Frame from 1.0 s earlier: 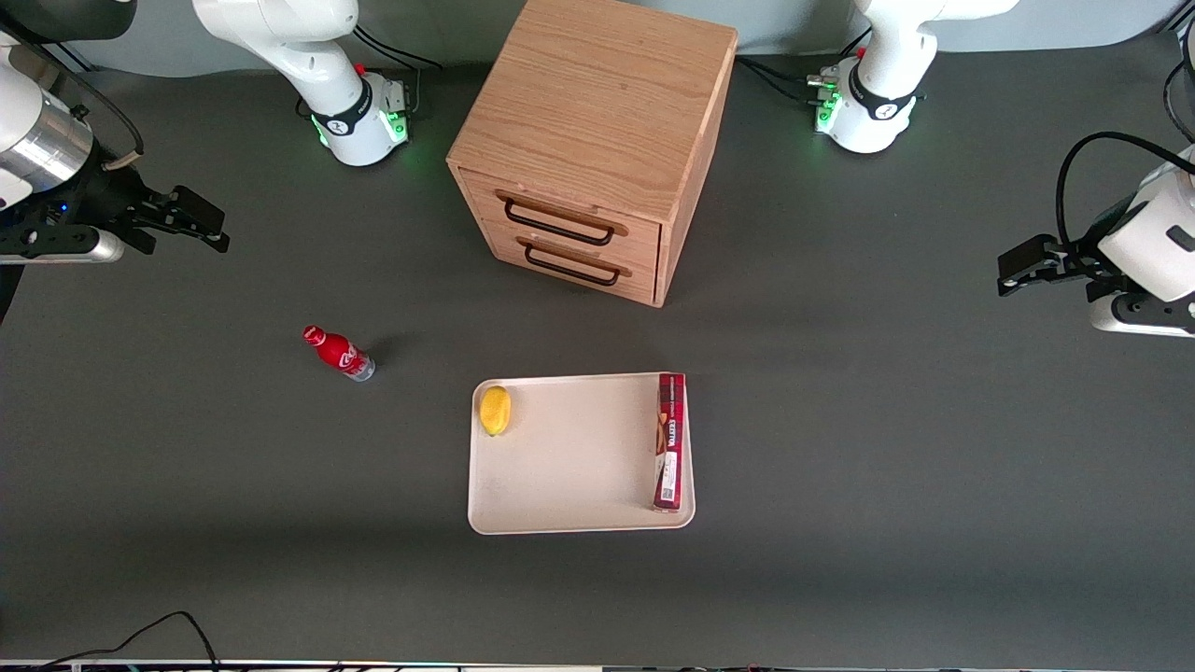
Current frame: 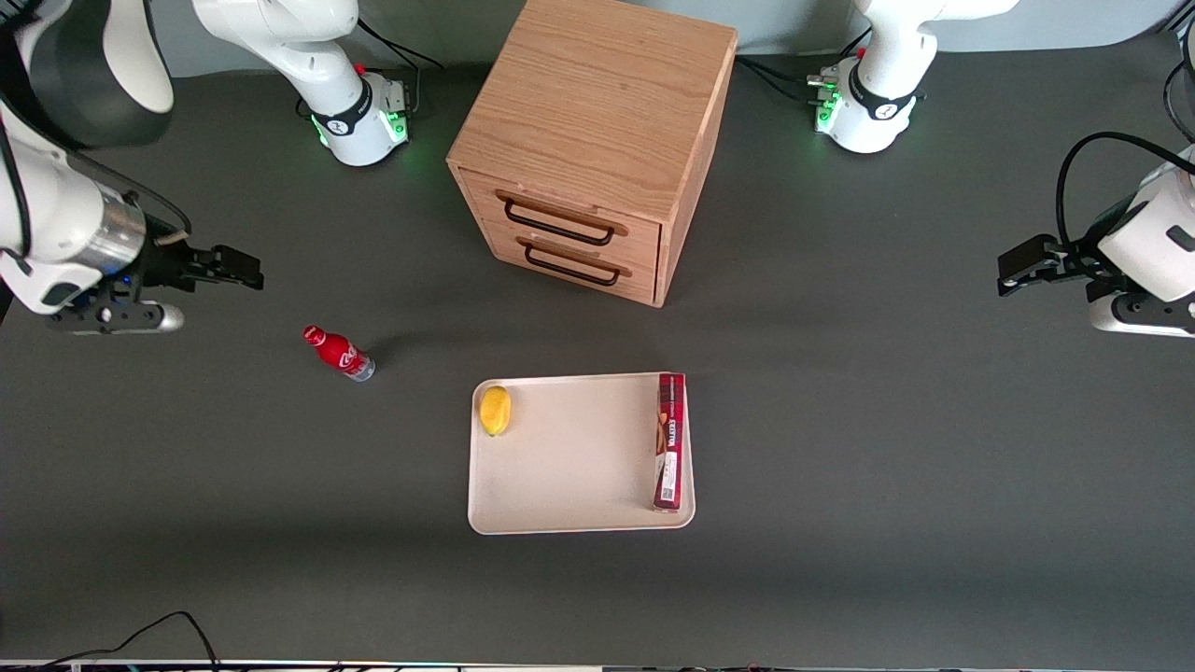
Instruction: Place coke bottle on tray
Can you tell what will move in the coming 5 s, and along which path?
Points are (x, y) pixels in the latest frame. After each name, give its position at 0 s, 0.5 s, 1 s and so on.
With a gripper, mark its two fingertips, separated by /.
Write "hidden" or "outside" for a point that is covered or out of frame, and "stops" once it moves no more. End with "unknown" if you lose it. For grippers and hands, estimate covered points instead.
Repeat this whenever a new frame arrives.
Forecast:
red coke bottle: (342, 355) (342, 355) (342, 355) (342, 355) (331, 347) (294, 326) (239, 298) (263, 315) (396, 396) (467, 445) (500, 475)
gripper: (198, 287)/(261, 285) (253, 323)/(308, 321) (279, 334)/(328, 331) (305, 336)/(332, 334) (310, 335)/(326, 334) (236, 295)/(256, 294) (161, 240)/(184, 239) (207, 289)/(230, 292) (376, 357)/(397, 363) (463, 449)/(481, 457) (483, 455)/(501, 462)

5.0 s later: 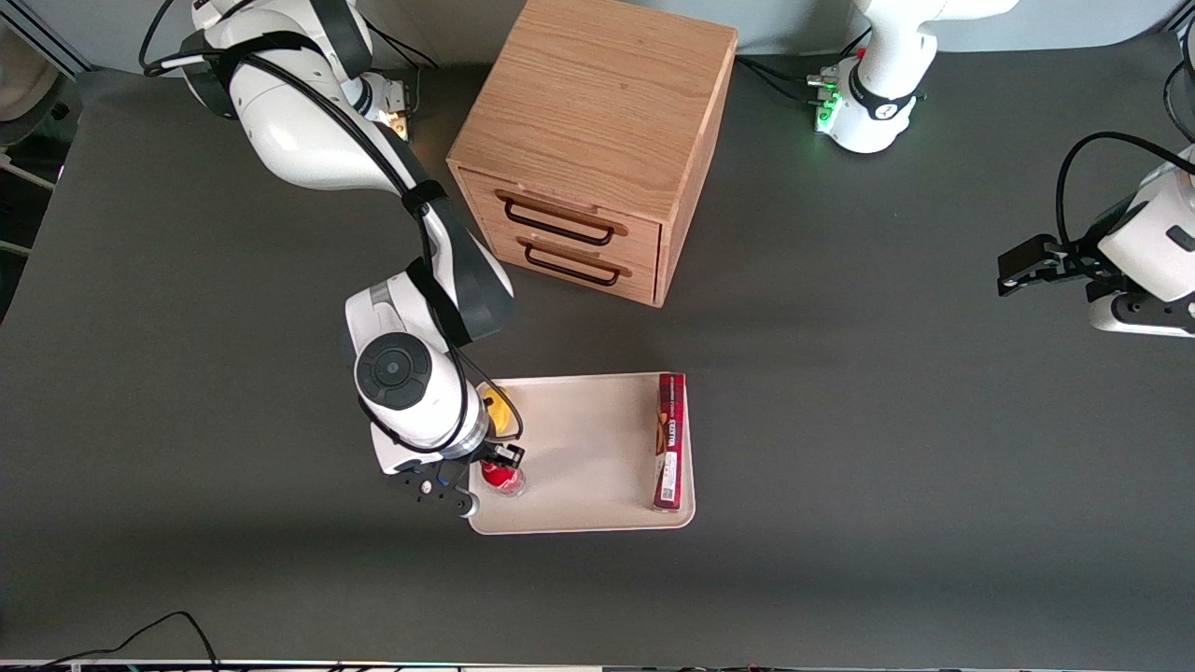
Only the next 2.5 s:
gripper: (484, 455)/(501, 462) (482, 470)/(504, 478) (461, 460)/(513, 482) (369, 406)/(428, 427) (201, 280)/(263, 287) (165, 238)/(231, 243)

